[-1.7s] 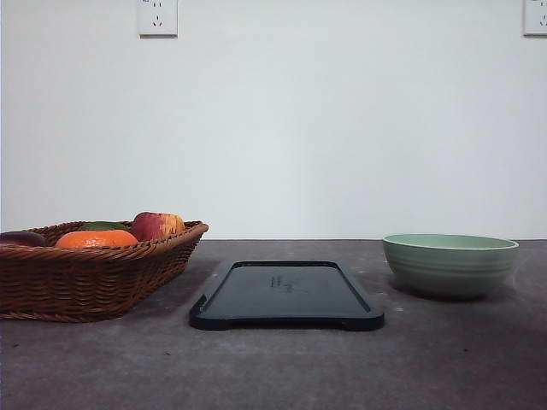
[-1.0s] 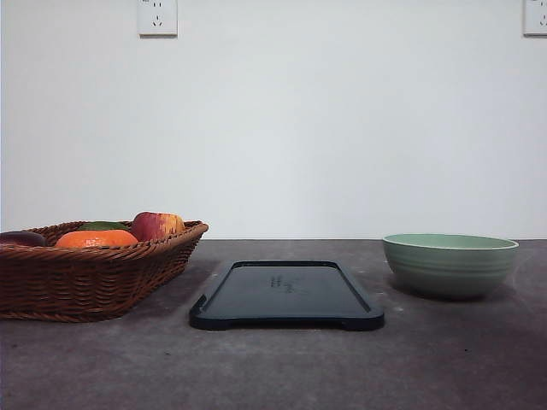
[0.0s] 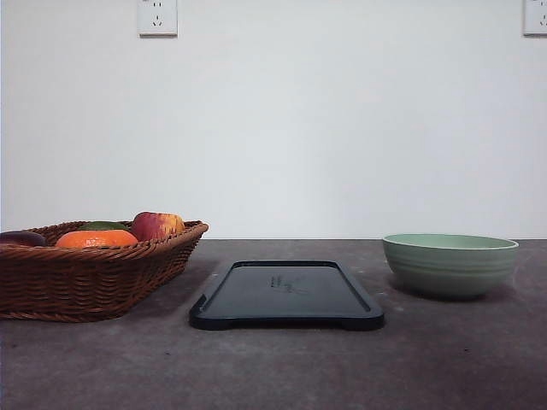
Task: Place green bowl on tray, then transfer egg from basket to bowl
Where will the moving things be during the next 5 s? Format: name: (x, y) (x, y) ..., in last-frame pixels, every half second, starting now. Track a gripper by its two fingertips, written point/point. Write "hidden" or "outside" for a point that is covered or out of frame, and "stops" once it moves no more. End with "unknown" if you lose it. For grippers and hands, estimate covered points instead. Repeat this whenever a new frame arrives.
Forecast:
green bowl: (450, 265) (450, 265) (450, 265) (450, 265) (450, 265) (451, 265) (451, 266) (452, 266) (435, 246) (411, 219) (348, 223)
right gripper: outside outside (513, 66)/(520, 72) (504, 90)/(526, 96) (496, 114)/(532, 121) (489, 171)/(523, 175) (495, 205)/(516, 208) (501, 240)/(508, 241) (484, 223)/(489, 223) (459, 190)/(465, 190) (398, 195)/(404, 196)

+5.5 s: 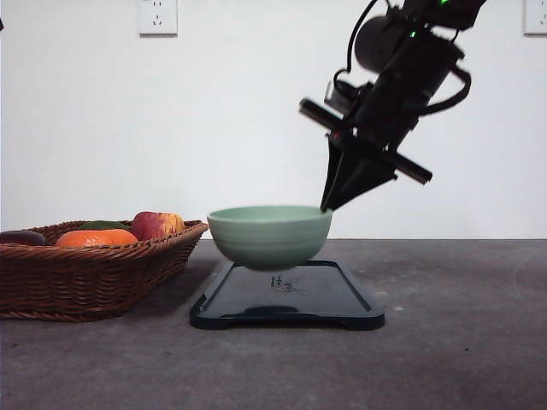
green bowl: (270, 237) (271, 259) stops
left gripper: (0, 47)/(0, 31) (0, 47)/(0, 31) (0, 47)/(0, 31) (0, 47)/(0, 31) (6, 61)/(17, 45) (40, 134)/(92, 119) (81, 202)/(134, 196) (79, 236)/(135, 233) (80, 260)/(137, 258) (82, 269)/(139, 266) (82, 272)/(137, 270)
right gripper: (322, 211)/(327, 212) (324, 227)/(332, 229) (331, 181)/(357, 191) (392, 138)/(421, 149) (472, 101)/(504, 114) stops

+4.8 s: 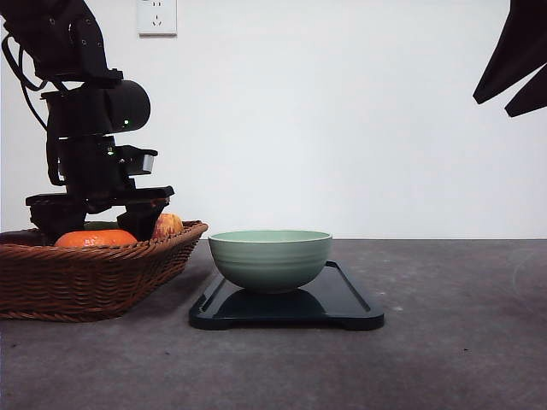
brown egg: hidden hidden hidden hidden (119, 195) (189, 128) (249, 157) (261, 218) (265, 250) hidden hidden
left gripper: (83, 273)/(139, 271) (81, 271)/(132, 268) (79, 268)/(125, 265) (83, 259)/(118, 257) (104, 202)/(141, 200) (173, 135)/(213, 132) (233, 165)/(272, 160) (246, 226)/(284, 224) (251, 258)/(288, 255) (250, 259)/(293, 255) (253, 221)/(295, 217)
right gripper: (476, 102)/(509, 115) (476, 102)/(509, 115) (476, 102)/(509, 115) (476, 102)/(509, 115) (476, 102)/(509, 115) (476, 102)/(509, 116) (478, 104)/(510, 118) (480, 107)/(512, 121) (480, 108)/(513, 121) (481, 109)/(514, 122) (487, 116)/(520, 129)

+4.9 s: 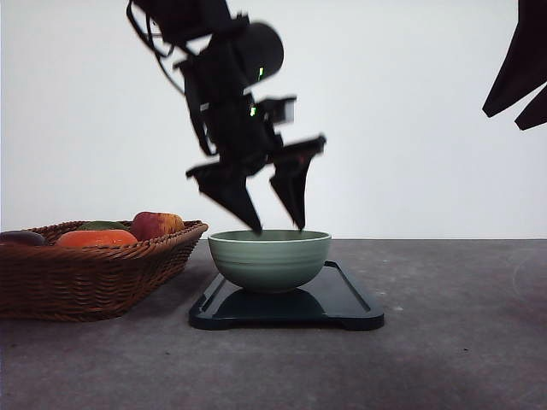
left gripper: (260, 233)/(302, 230) (207, 144)/(251, 131) (151, 58)/(198, 35) (38, 77)/(90, 49) outside outside outside outside outside outside outside
right gripper: (486, 115)/(520, 129) (489, 118)/(522, 132) (491, 120)/(524, 134) (491, 121)/(524, 134) (499, 125)/(519, 132) (503, 127)/(513, 132) (503, 127)/(512, 132) (503, 127)/(512, 132) (504, 126)/(512, 131) (509, 126)/(518, 131) outside

